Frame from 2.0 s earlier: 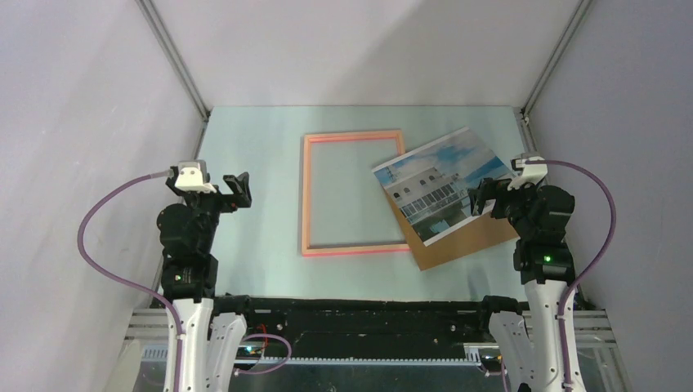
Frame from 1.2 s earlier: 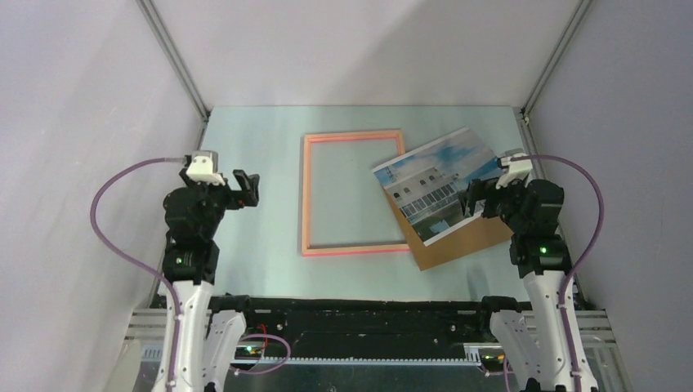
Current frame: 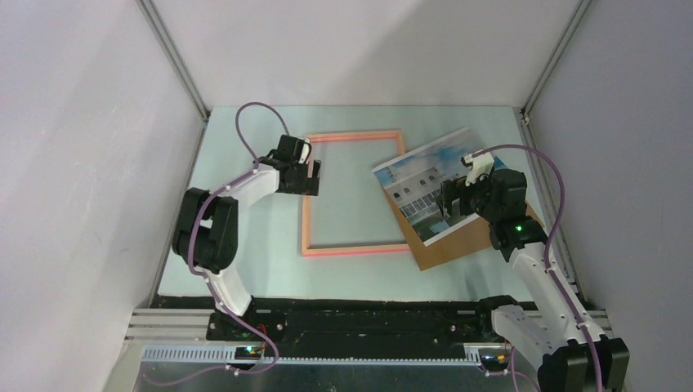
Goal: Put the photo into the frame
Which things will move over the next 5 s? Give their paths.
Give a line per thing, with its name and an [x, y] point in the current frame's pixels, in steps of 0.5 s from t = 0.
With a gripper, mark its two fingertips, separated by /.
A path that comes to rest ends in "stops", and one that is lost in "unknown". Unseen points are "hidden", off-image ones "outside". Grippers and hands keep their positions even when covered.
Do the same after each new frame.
pink wooden picture frame: [356, 193] [356, 193] [356, 193] [348, 193] [334, 194] [328, 195] stops
photo of a building: [445, 184] [445, 184] [445, 184] [441, 184] [431, 186] [425, 186] [425, 186] [424, 186] [429, 185] [437, 182] [437, 182]
brown backing board: [458, 207] [458, 207] [458, 207] [453, 207] [441, 208] [435, 209] [434, 210] [433, 210] [438, 208] [447, 205] [447, 205]
clear plastic sheet: [455, 192] [455, 192] [455, 192] [450, 192] [439, 193] [434, 194] [433, 194] [433, 194] [438, 192] [447, 189] [447, 189]
robot's left gripper: [288, 190]/[314, 192] [293, 194]/[315, 195] [303, 196]/[310, 196] [295, 195]/[295, 195] [282, 196]/[282, 196] [275, 197]/[275, 197] stops
robot's right gripper: [435, 197]/[463, 186] [434, 198]/[462, 186] [436, 198]/[464, 187] [437, 198]/[465, 187] [435, 200]/[462, 188] [409, 215]/[433, 198] [368, 212]/[388, 190] [360, 215]/[379, 194] [368, 212]/[386, 191] [385, 197]/[405, 178] [387, 203]/[408, 185]

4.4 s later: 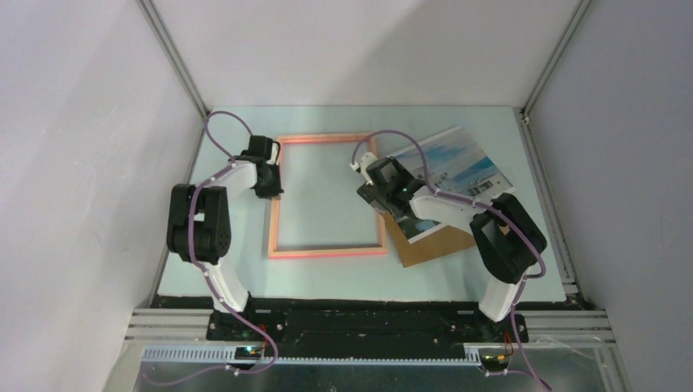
pink wooden picture frame: [327, 195] [327, 195] [327, 195] [327, 195] [325, 195] [321, 193] [314, 191] stops
robot's left gripper: [275, 197]/[275, 197] [275, 197]/[275, 197] [275, 197]/[275, 197] [275, 197]/[275, 197] [273, 197]/[274, 197] [269, 194]/[269, 194] [262, 191]/[265, 191] [241, 187]/[266, 188] [310, 155]/[338, 164] [369, 178]/[394, 183] [386, 194]/[411, 197]
robot's right gripper: [383, 199]/[403, 180] [387, 202]/[408, 184] [393, 239]/[412, 217] [391, 245]/[408, 222] [395, 238]/[414, 216] [398, 231]/[419, 211] [396, 225]/[417, 206] [429, 206]/[456, 192] [483, 201]/[514, 200] [509, 206]/[539, 211] [511, 199]/[540, 205]

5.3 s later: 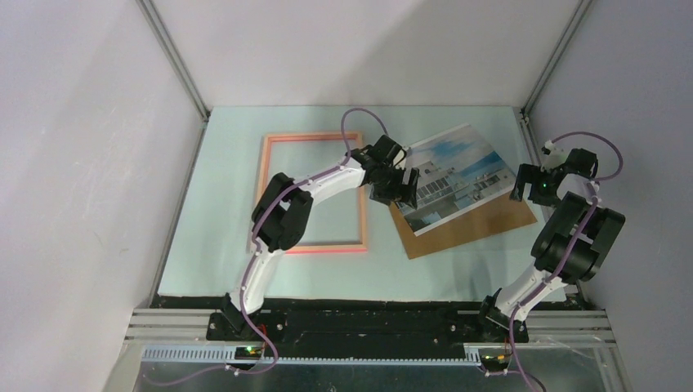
robot's left gripper: [392, 204]/[416, 207] [396, 206]/[420, 210] [398, 210]/[423, 214] [401, 211]/[425, 214] [401, 211]/[425, 214] [401, 211]/[425, 214] [401, 211]/[424, 214] [400, 210]/[424, 215] [400, 209]/[424, 215] [397, 181]/[421, 193] [391, 135]/[413, 158]
robot's right gripper: [512, 197]/[539, 202] [510, 201]/[537, 206] [509, 201]/[535, 206] [506, 198]/[531, 202] [511, 196]/[533, 200] [516, 191]/[532, 193] [518, 196]/[530, 195] [514, 209]/[522, 208] [519, 205]/[519, 205] [524, 185]/[524, 185] [505, 172]/[505, 172]

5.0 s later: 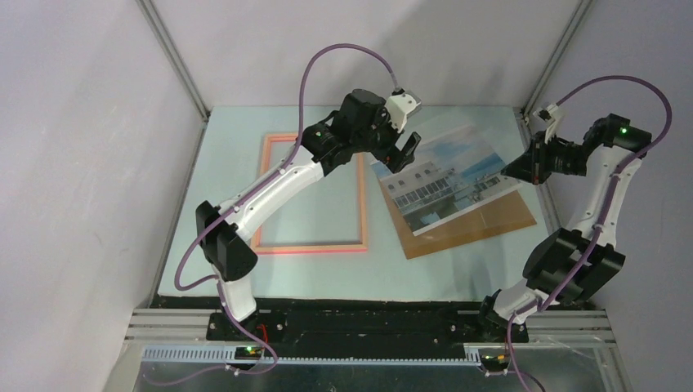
clear plastic sheet: [456, 177] [445, 177] [436, 177] [428, 177] [426, 179] [423, 181] [418, 182] [404, 178] [350, 162] [321, 152] [299, 144]
robot's left gripper: [391, 134]/[413, 158] [384, 123]/[403, 154] [354, 115]/[371, 153] [358, 136]/[365, 175] [366, 157]/[366, 184] [367, 168]/[367, 178] [366, 177]/[366, 177] [362, 178]/[362, 178] [341, 157]/[341, 157] [306, 148]/[306, 148] [290, 145]/[290, 145]
robot's right gripper: [502, 171]/[502, 171] [484, 171]/[484, 171] [465, 183]/[465, 183] [459, 186]/[459, 186] [456, 188]/[456, 188] [455, 189]/[455, 189] [455, 185]/[455, 185] [448, 193]/[462, 164] [453, 172]/[476, 146] [440, 160]/[461, 141] [400, 164]/[419, 150]

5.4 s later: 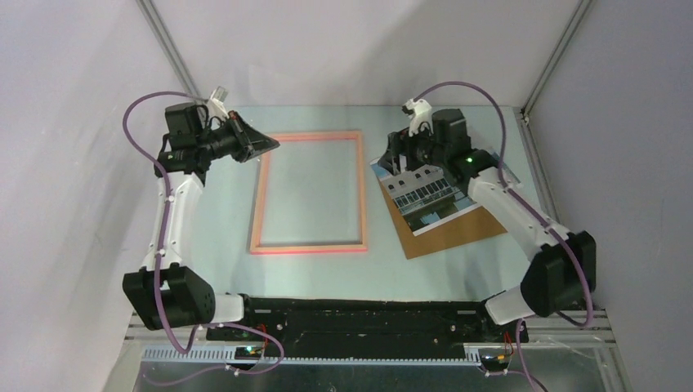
clear plastic sheet: [291, 139] [286, 137] [284, 136] [286, 141] [291, 153] [296, 160] [303, 167] [310, 179] [313, 185] [315, 189] [316, 191]
robot's left gripper: [277, 143]/[277, 143] [262, 143]/[262, 143] [262, 142]/[262, 142] [262, 144]/[262, 144] [268, 153]/[268, 153] [271, 148]/[271, 148] [277, 151]/[277, 151] [284, 155]/[284, 155] [289, 158]/[289, 158] stops
robot's right gripper: [379, 162]/[399, 152] [360, 183]/[376, 177] [359, 194]/[373, 190] [360, 202]/[369, 199] [363, 201]/[367, 200] [370, 205]/[375, 203] [373, 188]/[389, 184] [393, 181]/[408, 178] stops

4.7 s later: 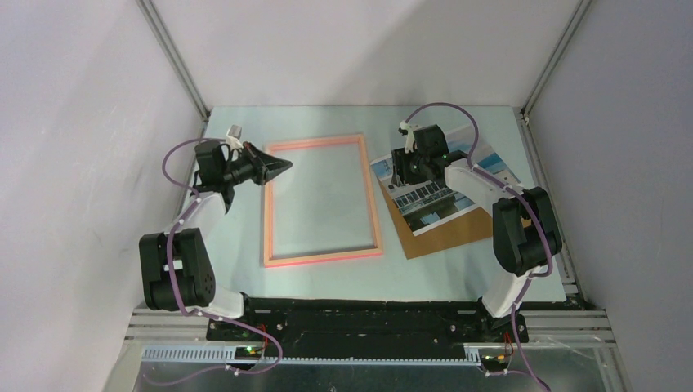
robot's right gripper: [393, 181]/[407, 178] [393, 181]/[407, 178] [393, 181]/[407, 178] [393, 181]/[407, 178] [394, 181]/[407, 178] [394, 181]/[407, 178] [394, 181]/[407, 178] [394, 181]/[407, 178] [386, 185]/[400, 181] [378, 193]/[390, 189] [374, 194]/[384, 192]

